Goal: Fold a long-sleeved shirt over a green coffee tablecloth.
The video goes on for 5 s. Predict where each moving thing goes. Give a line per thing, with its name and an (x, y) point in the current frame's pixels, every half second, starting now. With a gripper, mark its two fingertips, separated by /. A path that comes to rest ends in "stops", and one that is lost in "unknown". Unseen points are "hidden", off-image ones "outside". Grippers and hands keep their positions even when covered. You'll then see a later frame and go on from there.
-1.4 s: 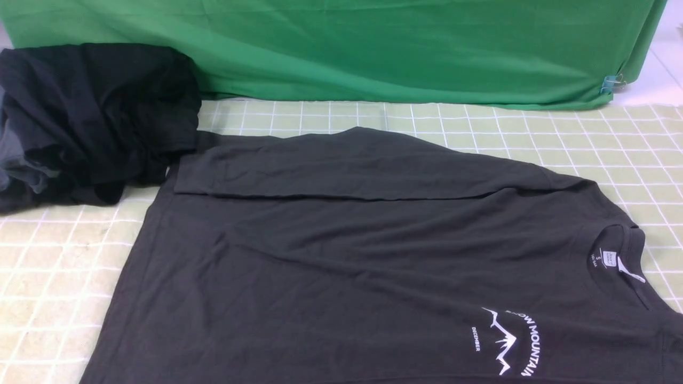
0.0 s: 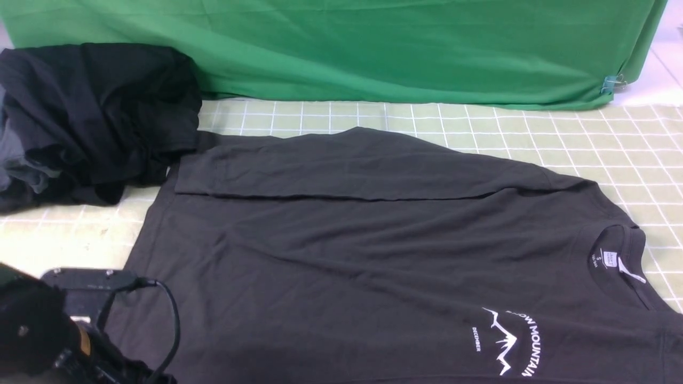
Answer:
robot's left gripper: outside outside (154, 322)/(156, 322) (143, 174)/(145, 174) (154, 197)/(156, 197) (154, 196)/(156, 197) (160, 213)/(162, 213) (164, 222)/(166, 222) (152, 228)/(164, 229) (146, 180)/(192, 170) (175, 191)/(208, 184)
robot's right gripper: outside (675, 256)/(676, 256) (675, 259)/(676, 258) (656, 313)/(658, 312) outside/(509, 357) outside outside outside outside outside/(536, 366) outside/(541, 362)

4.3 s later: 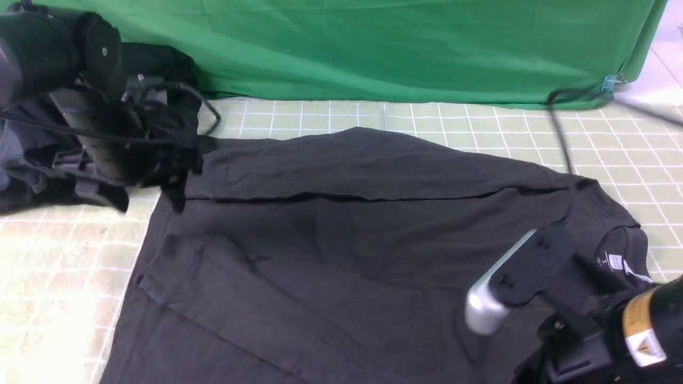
robot's left gripper: (128, 208)/(176, 207) (169, 182)/(205, 175) (189, 189)/(194, 188) (174, 174)/(177, 173) (146, 243)/(149, 243) (139, 298)/(144, 297) (69, 374)/(132, 368) outside outside outside outside
robot's right gripper: outside outside/(540, 362) outside/(541, 361) (536, 352)/(565, 327) (580, 278)/(613, 260) (573, 265)/(607, 246) (573, 264)/(606, 246) (566, 260)/(599, 242) outside outside outside

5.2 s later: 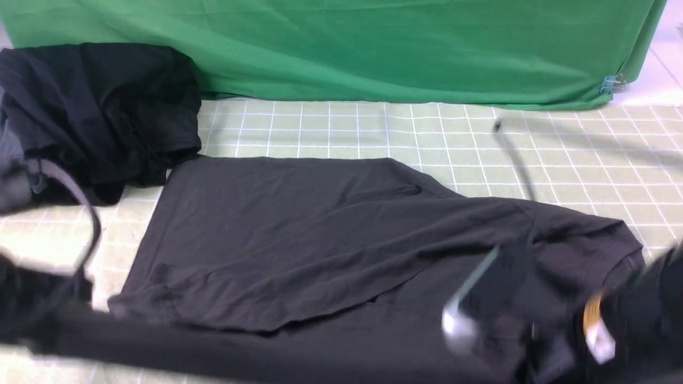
dark grey long-sleeved shirt: (365, 284) (369, 243) (369, 236) (368, 229) (368, 224) (368, 224) (368, 223) (368, 224) (368, 226) (371, 222) (374, 218)
robot's left gripper: (36, 356)/(39, 355) (113, 159)/(116, 158) (156, 137)/(158, 137) (121, 108)/(154, 107) (243, 135)/(244, 135) (326, 189)/(326, 189) (298, 128)/(298, 128) (274, 151)/(275, 151) (252, 248)/(253, 248) stops
robot's right gripper: outside (480, 202)/(484, 199) (437, 175)/(441, 172) (433, 153)/(450, 143) (480, 126)/(482, 125) (494, 135)/(494, 135) (513, 142)/(513, 142) (591, 221)/(611, 219) (576, 263)/(592, 262) (609, 211)/(611, 210) (611, 202)/(614, 201)

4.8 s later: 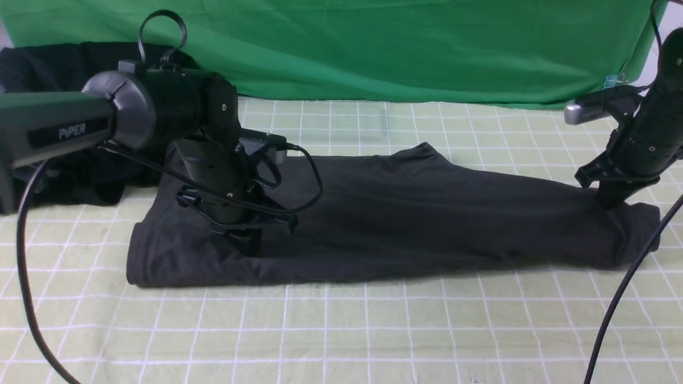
robot's left gripper: (254, 251)/(254, 251) (246, 251)/(247, 251) (239, 227)/(240, 227) (230, 261)/(231, 262) (214, 278)/(214, 278) (214, 278)/(214, 278) (204, 263)/(204, 263) (189, 269)/(189, 269) (171, 262)/(171, 262) (189, 234)/(189, 234) (175, 252)/(175, 252)
robot's right gripper: (606, 203)/(609, 203) (624, 184)/(627, 184) (659, 205)/outside (635, 231)/(673, 240) (649, 199)/(651, 200) (658, 203)/outside (619, 148)/(628, 149) (571, 202)/(572, 202) (571, 187)/(572, 187) (625, 158)/(627, 158) (649, 208)/outside

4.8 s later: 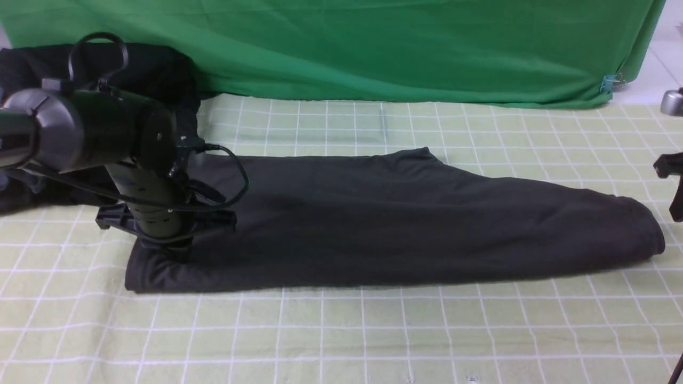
dark grey long-sleeved shirt: (371, 225) (393, 224) (414, 223) (435, 222) (395, 224) (355, 226) (339, 225) stops
robot's left gripper: (183, 259)/(184, 259) (161, 208)/(161, 208) (147, 199)/(148, 199) (129, 180)/(130, 180) (113, 171)/(113, 171) (72, 170)/(72, 170) (76, 169)/(76, 169) (183, 145)/(183, 145) (241, 230)/(241, 230) (205, 258)/(205, 258) (97, 148)/(97, 148)
robot's right gripper: (674, 214)/(680, 215) (614, 216)/(663, 223) (638, 239)/(641, 239) outside (463, 73)/(466, 73) (270, 154)/(272, 154) (213, 207)/(240, 209) (388, 99)/(396, 96) (435, 220)/(436, 220) (447, 271)/(447, 271) outside

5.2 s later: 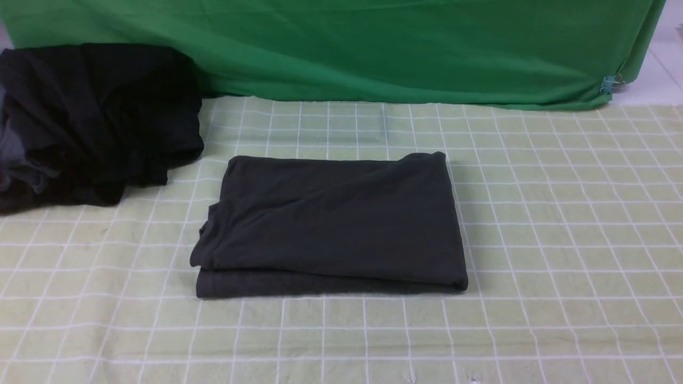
robot's left gripper: outside outside outside outside (12, 367)/(14, 367) (1, 352)/(2, 352) stops

